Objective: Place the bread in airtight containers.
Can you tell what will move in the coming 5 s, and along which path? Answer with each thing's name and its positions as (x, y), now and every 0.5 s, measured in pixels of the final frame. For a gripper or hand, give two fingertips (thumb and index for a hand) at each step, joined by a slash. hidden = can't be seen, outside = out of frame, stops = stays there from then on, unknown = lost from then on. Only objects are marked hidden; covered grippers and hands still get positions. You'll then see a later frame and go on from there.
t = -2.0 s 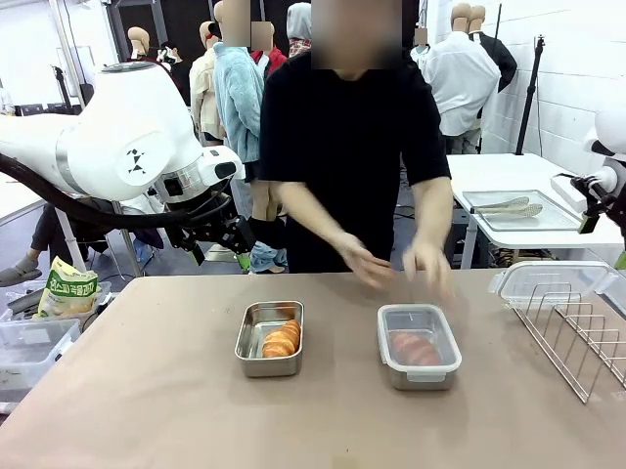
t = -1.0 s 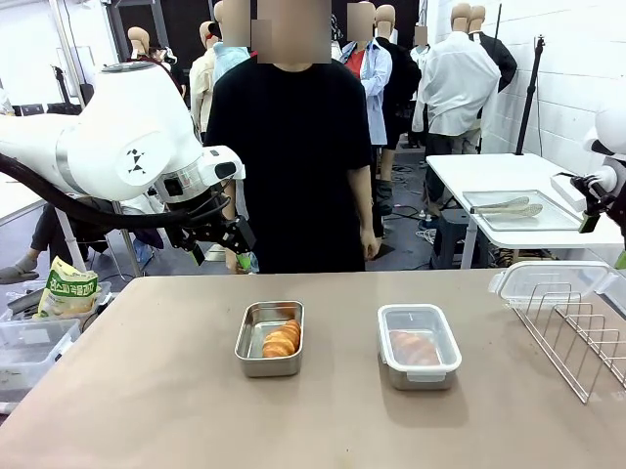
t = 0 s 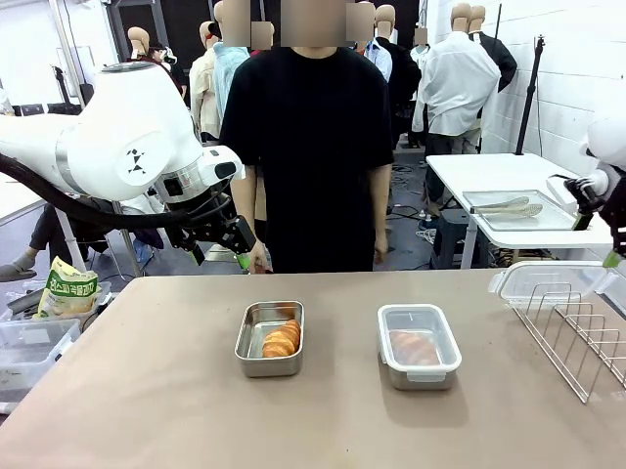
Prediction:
clear plastic lid with white rim: (554, 283) (554, 283) (554, 283) (551, 281) (551, 279) (554, 277) (567, 247) (554, 205) (505, 157) (444, 151) (411, 165)
hand on the left: (267, 268)/(260, 277) (259, 268)/(253, 276) (263, 268)/(256, 276) (276, 272)/(267, 279) (276, 272)/(267, 279) (275, 272)/(268, 278) (275, 272)/(267, 278) (276, 272)/(268, 278) (278, 272)/(270, 278) stops
robot's right gripper: (579, 232)/(606, 265) (550, 246)/(573, 276) (541, 259)/(563, 286) (540, 267)/(558, 289) (545, 274)/(551, 282) (550, 274)/(552, 276) (570, 241)/(571, 243) (569, 200)/(570, 202) (514, 143)/(516, 145) (450, 136)/(452, 138) (419, 158)/(421, 161)

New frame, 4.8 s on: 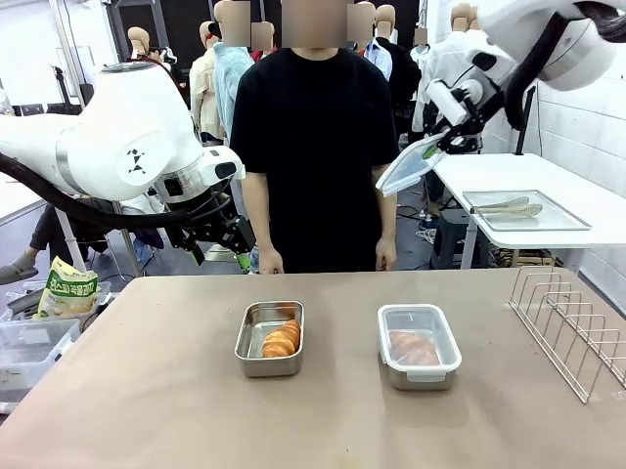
hand on the left: (282, 272)/(274, 279) (280, 272)/(273, 279) (280, 272)/(272, 279) (311, 241)/(310, 255) (376, 168)/(380, 200) (396, 154)/(393, 181) stops
hand on the right: (379, 268)/(385, 273) (378, 268)/(385, 273) (378, 268)/(384, 273) (397, 242)/(404, 255) (429, 175)/(428, 188) (433, 157)/(430, 172) (432, 156)/(429, 171) (432, 156)/(427, 171) stops

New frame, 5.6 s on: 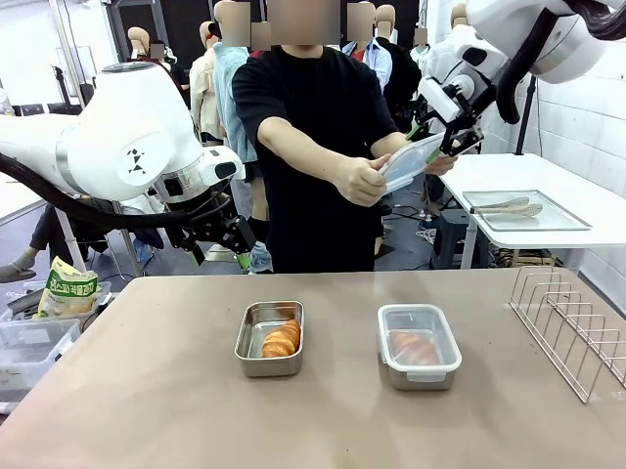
clear plastic lid with white rim: (409, 164) (403, 169) (402, 168) (402, 168) (373, 183) (304, 235) (273, 295) (271, 328) stops
hand on the left: (389, 155)/(386, 181) (380, 162)/(377, 185) (379, 161)/(375, 185) (379, 162)/(375, 186) (343, 183)/(339, 205) (274, 236)/(265, 253) (244, 292)/(229, 307) (245, 323)/(228, 337) (245, 324)/(225, 339) (246, 321)/(231, 337) (260, 274)/(260, 300)
hand on the right: (426, 151)/(424, 171) (422, 149)/(420, 174) (421, 149)/(416, 173) (421, 149)/(416, 173) (393, 156)/(393, 183) (335, 221)/(335, 241) (303, 290)/(313, 308) (299, 326)/(315, 348) (294, 328)/(317, 349) (297, 320)/(312, 343) (272, 328)/(277, 354)
robot's right gripper: (410, 141)/(425, 160) (405, 152)/(435, 181) stops

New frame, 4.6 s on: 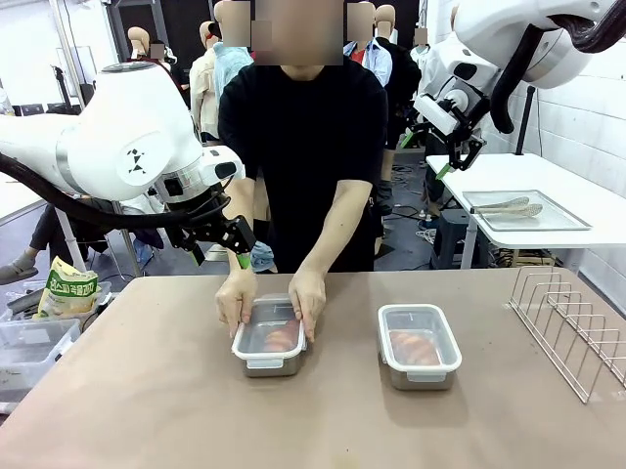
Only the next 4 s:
hand on the left: (246, 320)/(233, 336) (264, 262)/(267, 291) (266, 266)/(274, 291) (267, 269)/(282, 291) (280, 257)/(280, 265) (248, 267)/(241, 275) (255, 270)/(247, 276) (259, 271)/(251, 278) (261, 271)/(253, 278)
hand on the right: (298, 318)/(311, 341) (265, 330)/(269, 358) (275, 306)/(279, 330) (285, 281)/(289, 301) (356, 238)/(362, 250) (372, 254)/(376, 262) (367, 261)/(372, 268) (374, 262)/(379, 269) (374, 262)/(381, 270)

